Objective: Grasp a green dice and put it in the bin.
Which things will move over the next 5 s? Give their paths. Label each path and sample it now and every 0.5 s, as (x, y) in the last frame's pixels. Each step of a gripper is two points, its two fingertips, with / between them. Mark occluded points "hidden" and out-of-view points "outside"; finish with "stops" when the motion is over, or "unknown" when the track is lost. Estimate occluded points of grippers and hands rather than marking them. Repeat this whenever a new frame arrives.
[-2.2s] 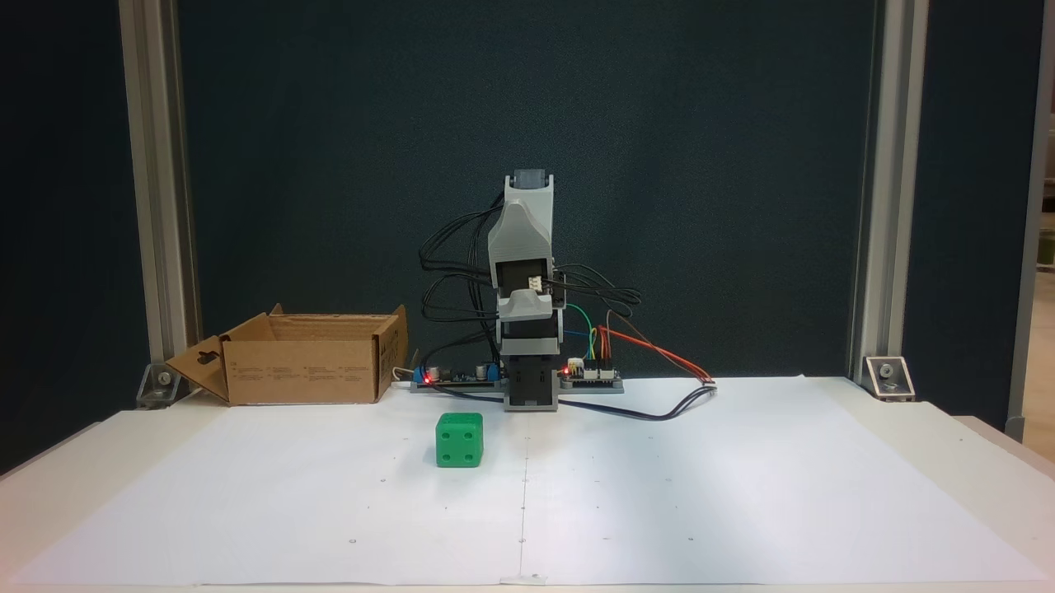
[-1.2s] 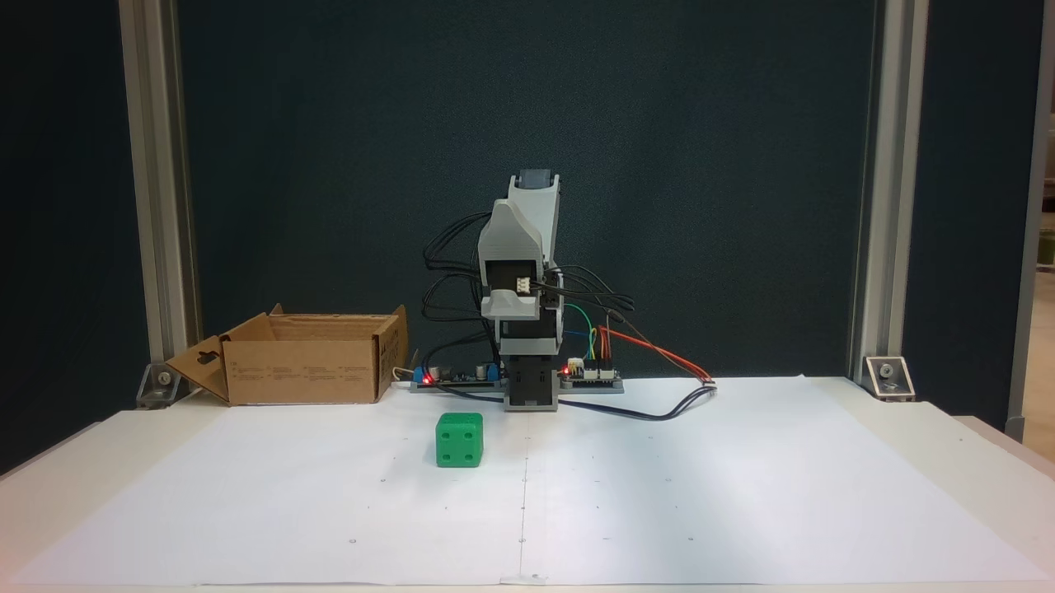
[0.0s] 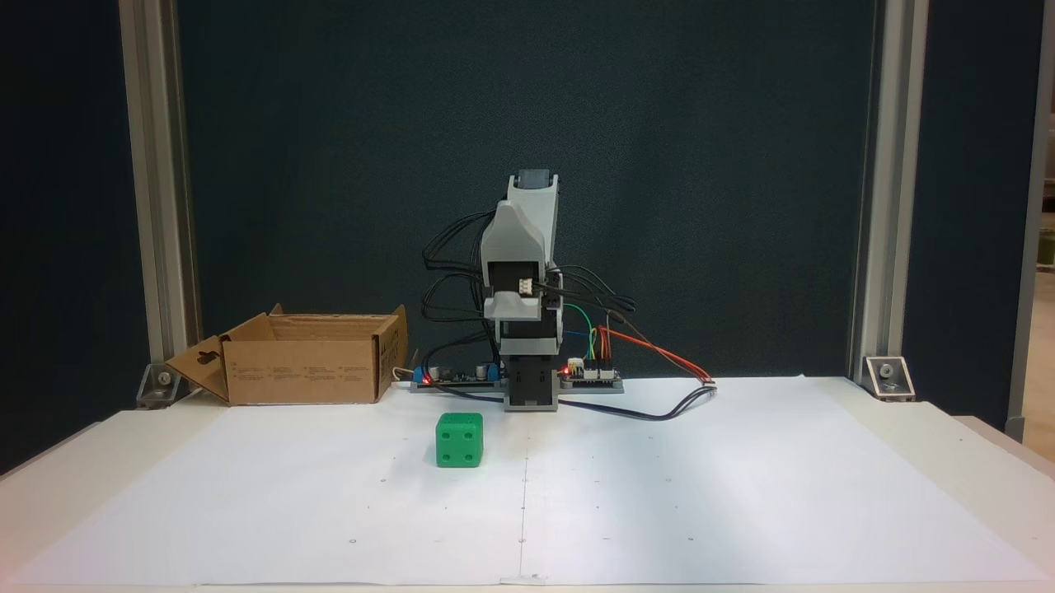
grey robot gripper: (504, 204)/(504, 295) (493, 209)/(495, 316) (472, 244)/(486, 327) (459, 270)/(486, 306) (457, 295)/(476, 306) (455, 320)/(468, 324) (453, 351)/(467, 348) (451, 377)/(467, 369) (446, 383)/(467, 375) (445, 397)/(467, 386) (448, 423)/(467, 405)

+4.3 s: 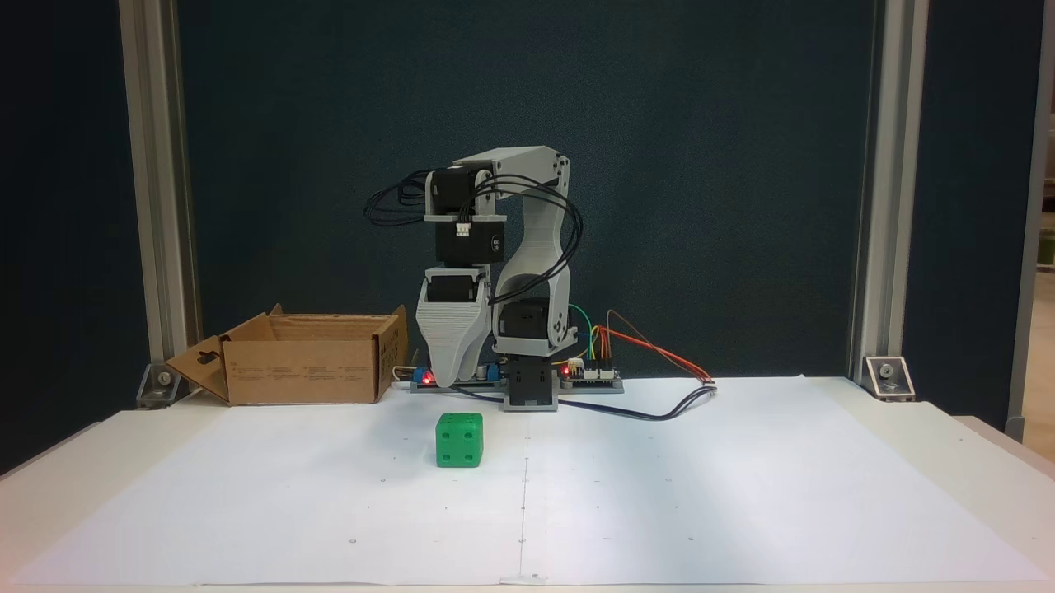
green dice: (460, 440) (460, 440) (460, 440) (460, 440) (460, 440) (460, 440) (457, 399) (435, 276) (383, 292) (332, 307) hidden
grey robot gripper: (443, 387)/(467, 379) (447, 413)/(467, 398) (450, 438)/(467, 417) (445, 450)/(463, 427) (443, 464)/(463, 438) (447, 468)/(463, 440) (442, 422)/(461, 401) (415, 295)/(443, 286) (361, 306)/(400, 301) (307, 316)/(356, 315) (246, 280)/(304, 305)

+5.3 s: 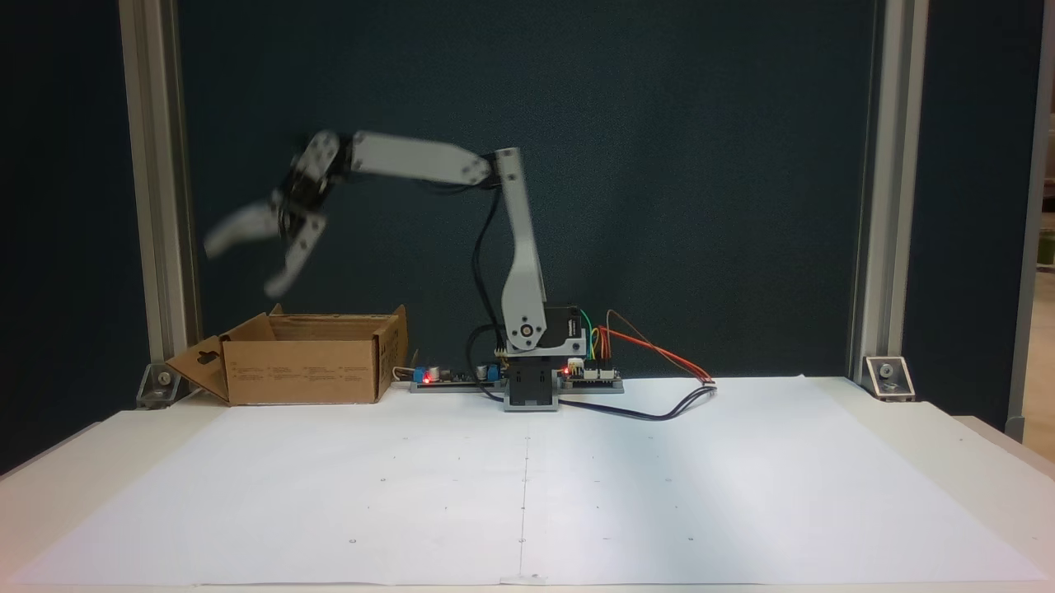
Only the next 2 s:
grey robot gripper: (208, 252)/(272, 295) (287, 132)/(336, 226) (542, 280)/(539, 357) (518, 287)/(519, 373) (498, 293)/(503, 385)

